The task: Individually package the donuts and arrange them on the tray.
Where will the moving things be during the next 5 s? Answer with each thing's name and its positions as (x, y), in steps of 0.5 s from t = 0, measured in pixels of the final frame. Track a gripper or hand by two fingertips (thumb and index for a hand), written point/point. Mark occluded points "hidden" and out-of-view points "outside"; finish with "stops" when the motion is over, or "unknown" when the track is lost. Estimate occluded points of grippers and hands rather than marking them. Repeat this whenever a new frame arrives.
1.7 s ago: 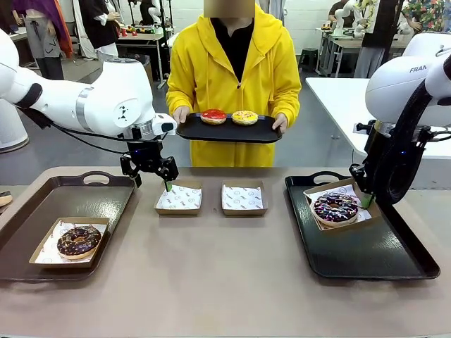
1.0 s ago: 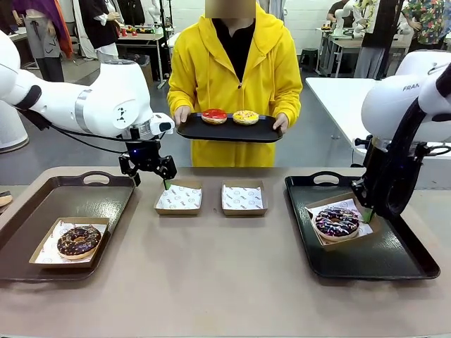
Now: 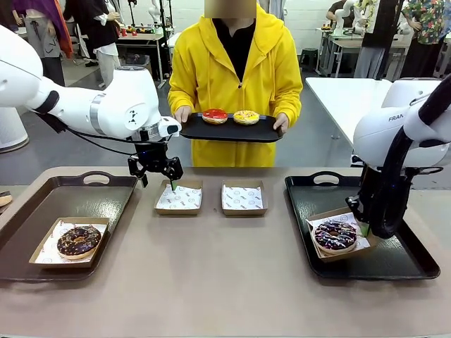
paper-lined cardboard box: (179, 198) (179, 198) (179, 198) (179, 198) (180, 198) (179, 198) (182, 182) (186, 161) (187, 148) stops
red glazed donut: (214, 116) (214, 116) (214, 116) (214, 116) (214, 116) (214, 116) (214, 116) (214, 116) (213, 117) (211, 107) (204, 119)
hand on the left: (184, 122)/(180, 128) (184, 122)/(179, 128) (183, 122)/(179, 128) (183, 122)/(179, 128) (183, 122)/(179, 128) (184, 121)/(180, 128) (190, 117)/(192, 118) (198, 111)/(206, 106) (208, 121)/(225, 120) (208, 113)/(225, 112) (200, 117)/(220, 117)
robot's left gripper: (173, 189)/(147, 186) (174, 190)/(147, 187) (174, 192)/(147, 190) (170, 194)/(151, 193) (164, 196)/(158, 196) (161, 195)/(161, 195) (162, 179)/(162, 179) (167, 153)/(167, 153) (166, 140)/(166, 140) stops
robot's right gripper: (366, 233)/(366, 233) (365, 236)/(364, 236) (364, 236)/(364, 236) (380, 235)/(350, 232) (381, 236)/(351, 233) (386, 234)/(350, 230) (406, 212)/(381, 195) outside outside outside outside

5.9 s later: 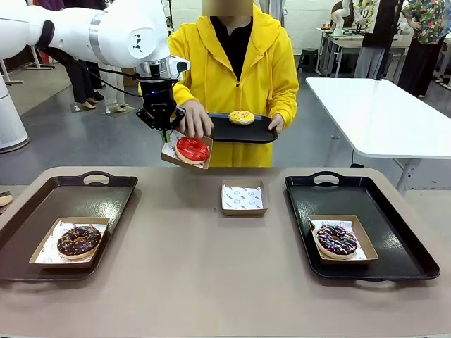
paper-lined cardboard box: (187, 149) (187, 149) (182, 145) (140, 154) (106, 167) (95, 175) (90, 177) (81, 179) (73, 182) (70, 184) (71, 185)
red glazed donut: (192, 151) (192, 150) (187, 146) (146, 156) (113, 170) (103, 177) (98, 179) (89, 183) (80, 186) (77, 188) (77, 190)
yellow sprinkled donut: (242, 118) (238, 122) (231, 125) (232, 124) (238, 122) (243, 121) (244, 120) (244, 119) stops
small black serving tray: (225, 128) (222, 132) (215, 135) (216, 134) (222, 133) (228, 131) (229, 130) stops
hand on the left: (185, 132)/(209, 134) (176, 123)/(177, 129) (167, 125)/(164, 132) (169, 128)/(165, 134) (176, 129)/(172, 134) (182, 126)/(177, 133) (183, 125)/(178, 132) stops
hand on the right: (269, 129)/(277, 134) (266, 134)/(273, 139) (259, 137)/(267, 142) (260, 135)/(268, 140) (267, 133)/(274, 138) (273, 132)/(280, 136) (274, 131)/(281, 135) (273, 130)/(281, 135) (273, 129)/(281, 134) stops
robot's left gripper: (167, 140)/(166, 140) (167, 140)/(166, 140) (162, 137)/(162, 137) (116, 141)/(116, 141) (79, 163)/(79, 163) (70, 169)/(70, 170) (71, 169)/(71, 169) (62, 172)/(62, 172) (48, 175)/(48, 175) stops
robot's right gripper: outside outside outside (391, 145)/(376, 116) (338, 155)/(314, 135) (330, 161)/(306, 142) (331, 160)/(306, 141) (327, 158)/(298, 147) (301, 161)/(271, 157) (297, 176)/(268, 174) (296, 177)/(267, 175)

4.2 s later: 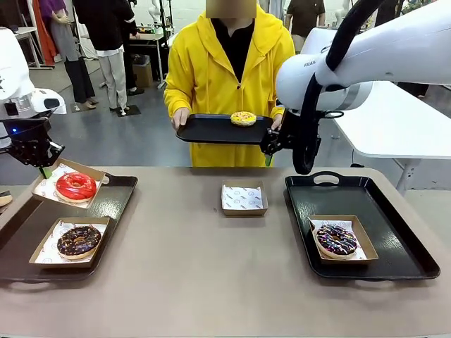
paper-lined cardboard box: (69, 183) (70, 184) (71, 186) (78, 186) (80, 187) (82, 188) (85, 189) (88, 191) (89, 192) stops
red glazed donut: (76, 187) (77, 189) (78, 190) (85, 188) (87, 188) (89, 189) (92, 191) (95, 192) stops
robot's left gripper: (47, 177)/(47, 177) (49, 178)/(48, 178) (49, 179)/(49, 179) (57, 179)/(57, 179) (61, 180)/(60, 180) (61, 181)/(60, 181) (65, 182)/(65, 182) (68, 184)/(68, 184) (71, 187)/(70, 187) (84, 183)/(58, 183) (82, 181)/(59, 181)
robot's right gripper: (298, 167)/(269, 164) (296, 177)/(267, 175) (296, 178)/(267, 176) (289, 191)/(260, 190) (284, 195)/(256, 194) (278, 195)/(251, 194) (278, 195)/(251, 195) (278, 198)/(251, 199) (278, 199)/(251, 199) (273, 201)/(254, 201) (266, 202)/(262, 202)

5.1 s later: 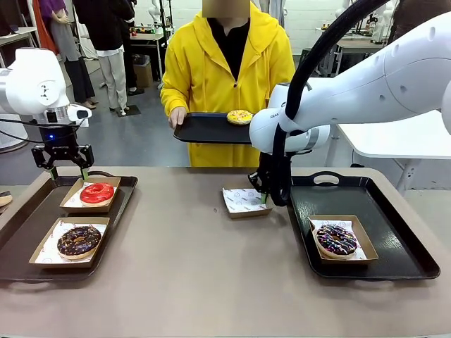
paper-lined cardboard box: (247, 199) (247, 199) (259, 190) (288, 168) (295, 161) stops
yellow sprinkled donut: (240, 117) (239, 117) (239, 117) (240, 117) (241, 117) (242, 118) (242, 113) (253, 117) (272, 142) (279, 151) (287, 160)
small black serving tray: (225, 128) (225, 128) (224, 128) (224, 127) (226, 127) (226, 128) (227, 129) (232, 130) (233, 132) (226, 134) (219, 136)
hand on the left: (180, 124)/(175, 130) (179, 123)/(174, 130) (182, 117)/(176, 124) (190, 103)/(183, 113) (227, 109)/(240, 106) (241, 119)/(256, 117) (240, 118)/(256, 115) (247, 123)/(266, 119) (246, 144)/(263, 140) (211, 136)/(218, 137) (177, 129)/(173, 135)
hand on the right: outside outside outside (268, 128)/(276, 133) (269, 128)/(276, 133) (270, 129)/(277, 133) (271, 129)/(279, 134) (276, 129)/(283, 135) (278, 130)/(284, 136) (271, 133)/(278, 139) (264, 137)/(271, 142)
robot's left gripper: (83, 180)/(57, 180) (85, 177)/(54, 178) (80, 173)/(49, 180) (32, 167)/(7, 190) (5, 166)/outside outside outside stops
robot's right gripper: (265, 201)/(263, 201) (265, 200)/(264, 200) (274, 193)/(274, 193) (310, 171)/(310, 171) (318, 164)/(317, 164) stops

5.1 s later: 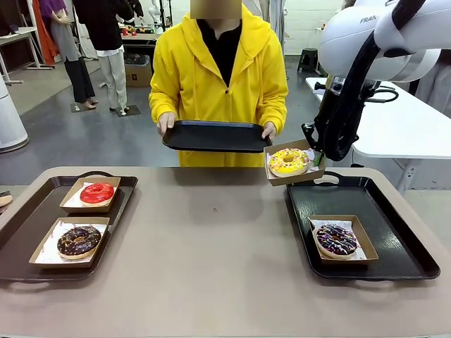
paper-lined cardboard box: (295, 163) (325, 160) (355, 157) (367, 163) (357, 174) (354, 176) (345, 183) (339, 189) (337, 193) stops
yellow sprinkled donut: (289, 162) (318, 160) (347, 157) (359, 164) (350, 175) (347, 177) (338, 184) (331, 190) (330, 195) stops
small black serving tray: (217, 136) (221, 135) (225, 135) (242, 131) (278, 121) (309, 109) (345, 116) (373, 124) (380, 127) stops
hand on the left: (170, 127)/(164, 134) (172, 129)/(167, 137) (174, 131)/(170, 139) (193, 130)/(189, 139) (243, 124)/(239, 131) (293, 116)/(289, 122) (333, 119)/(328, 123) (367, 126)/(365, 130) (384, 134)/(390, 140) (388, 138)/(397, 144) (390, 139)/(399, 146)
hand on the right: (263, 137)/(270, 142) (265, 133)/(272, 138) (267, 129)/(274, 133) (279, 122)/(285, 125) (303, 109)/(308, 110) (314, 96)/(321, 93) (320, 94)/(328, 91) (330, 97)/(339, 94) (344, 106)/(354, 103) (351, 115)/(361, 111) (356, 116)/(365, 111)
robot's right gripper: (318, 164)/(317, 164) (327, 157)/(326, 157) (394, 142)/(394, 142) (388, 171)/(388, 171) (378, 176)/(377, 176) (376, 180)/(376, 180) (363, 187)/(362, 187) (356, 193)/(356, 193) (356, 197)/(354, 197) (361, 196)/(349, 194) (370, 195)/(344, 190)

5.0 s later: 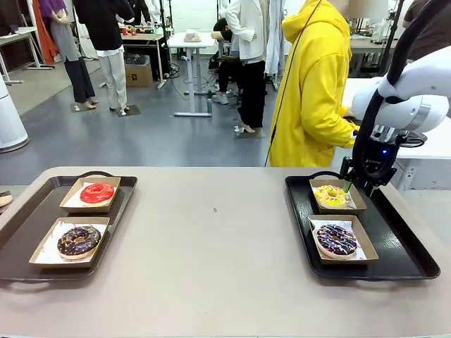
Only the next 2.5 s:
robot's right gripper: (370, 195)/(344, 190) (386, 185)/(359, 174) outside outside stops

